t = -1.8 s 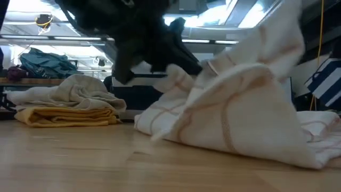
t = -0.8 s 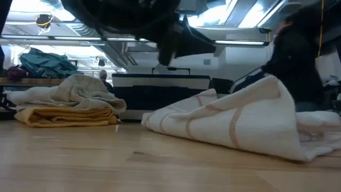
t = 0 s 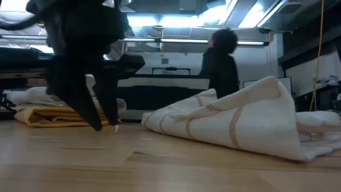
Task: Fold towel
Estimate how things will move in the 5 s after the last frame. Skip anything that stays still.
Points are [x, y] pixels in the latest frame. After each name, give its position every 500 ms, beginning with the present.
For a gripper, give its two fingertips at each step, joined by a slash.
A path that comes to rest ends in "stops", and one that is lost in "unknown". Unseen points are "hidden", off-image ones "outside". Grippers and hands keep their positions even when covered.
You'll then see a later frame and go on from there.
white towel with red stripes: [245, 123] [245, 123] [245, 123] [245, 123] [245, 123] [245, 123] [245, 124] [247, 125] [249, 124] [251, 122] [254, 119]
left gripper: [99, 130]/[115, 125] [91, 131]/[106, 127] [78, 135]/[92, 132] [79, 136]/[92, 132] [79, 136]/[92, 132] [80, 136]/[92, 132] [81, 136]/[93, 132] [81, 136]/[94, 132] stops
right gripper: outside outside [202, 37]/[207, 35] [221, 93]/[231, 93] [204, 99]/[220, 102] [204, 104]/[220, 107] [211, 130]/[226, 121] [211, 131]/[229, 123] [217, 124]/[237, 117] [235, 105]/[249, 99] [254, 86]/[262, 82]

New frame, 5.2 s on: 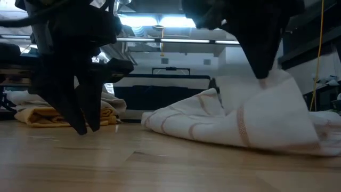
white towel with red stripes: [255, 118] [265, 122] [267, 123] [262, 124] [256, 124] [255, 125] [250, 127] [244, 129] stops
left gripper: [83, 134]/[96, 131] [147, 79]/[153, 73] [167, 94]/[173, 90] [167, 119]/[174, 115] [165, 126]/[173, 122] [163, 127]/[171, 123] [155, 114]/[163, 110] [161, 76]/[167, 72] [184, 40]/[189, 34] [183, 47]/[187, 41] [181, 71]/[186, 66]
right gripper: [261, 78]/[266, 75] [310, 91]/[316, 88] [322, 94]/[329, 91] [303, 81]/[312, 78] [272, 81]/[282, 78] [268, 107]/[278, 104] [285, 106]/[295, 102] [274, 85]/[285, 82] outside outside outside

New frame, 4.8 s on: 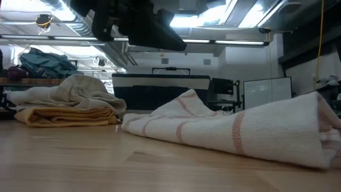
white towel with red stripes: [244, 129] [244, 129] [192, 131] [183, 133] [179, 135] [178, 137] [176, 138] [170, 136] [161, 131] [142, 108] [158, 103]
left gripper: [182, 51]/[186, 46] [180, 101]/[186, 97] [118, 123]/[131, 121] [103, 88]/[119, 90] [83, 83]/[106, 83] [60, 97]/[94, 94] [42, 115]/[84, 107] [41, 138]/[78, 127] [44, 133]/[56, 129] outside outside
right gripper: outside outside outside outside outside outside [192, 154]/[242, 137] [176, 179]/[230, 144] [181, 156]/[210, 132] [165, 58]/[178, 55] [192, 41]/[203, 38]

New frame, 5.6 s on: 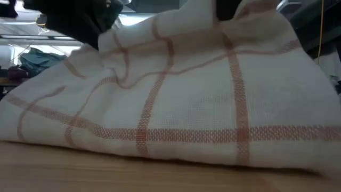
white towel with red stripes: [178, 96] [175, 113] [171, 122] [173, 119] [173, 115] [174, 115] [175, 117] [172, 119] [169, 123] [166, 127] [157, 131]
left gripper: [100, 52]/[107, 49] [114, 79]/[122, 76] [120, 90]/[131, 88] [117, 58]/[127, 57] [105, 54]/[112, 52] [103, 52]/[109, 49] [106, 52]/[111, 49] [99, 74]/[108, 71] [88, 112]/[102, 108] [85, 124]/[100, 121] [100, 92]/[115, 90]
right gripper: [224, 21]/[233, 17] [226, 70]/[240, 62] [237, 101]/[258, 86] [230, 76]/[250, 62] [196, 54]/[211, 45] [200, 48]/[214, 43] [221, 38]/[231, 32] [215, 41]/[222, 38] [193, 61]/[202, 62] [210, 110]/[219, 107] [202, 81]/[211, 81]

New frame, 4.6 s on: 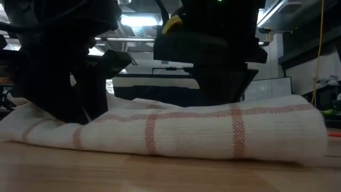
white towel with red stripes: [165, 128] [155, 131] [155, 131] [155, 131] [152, 132] [136, 130] [120, 129] stops
left gripper: [85, 125]/[100, 122] [103, 84]/[118, 82] [137, 86]/[146, 83] [108, 116]/[121, 114] [104, 118]/[117, 116] [100, 87]/[110, 86] [96, 57]/[103, 57] [76, 46]/[83, 45] [56, 35]/[62, 34] [69, 26]/[74, 20] [90, 19]/[95, 6]
right gripper: [215, 121]/[225, 117] [199, 71]/[207, 71] [167, 57]/[178, 60] [193, 115]/[204, 110] [207, 124]/[218, 118] [204, 82]/[213, 80] [200, 40]/[208, 43] outside outside outside [203, 32]/[210, 30]

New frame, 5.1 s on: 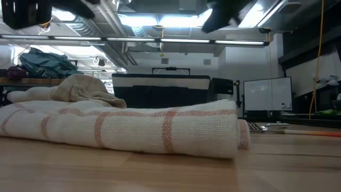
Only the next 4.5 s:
navy and white fabric bin: [161, 98] [163, 97] [186, 95] [212, 98] stops
left gripper: [94, 17]/[100, 3] [109, 37]/[116, 25] [116, 44]/[123, 34] [116, 44]/[124, 34] outside outside [42, 9]/[46, 7] [39, 36]/[45, 32] [33, 83]/[42, 74] [38, 107]/[49, 99]
right gripper: [203, 32]/[210, 30] [198, 71]/[207, 73] [213, 86]/[222, 87] [228, 86]/[234, 86] [204, 57]/[211, 55] [205, 40]/[215, 40] [219, 42]/[226, 42] [226, 67]/[231, 64] [231, 101]/[237, 98] [229, 120]/[236, 116]

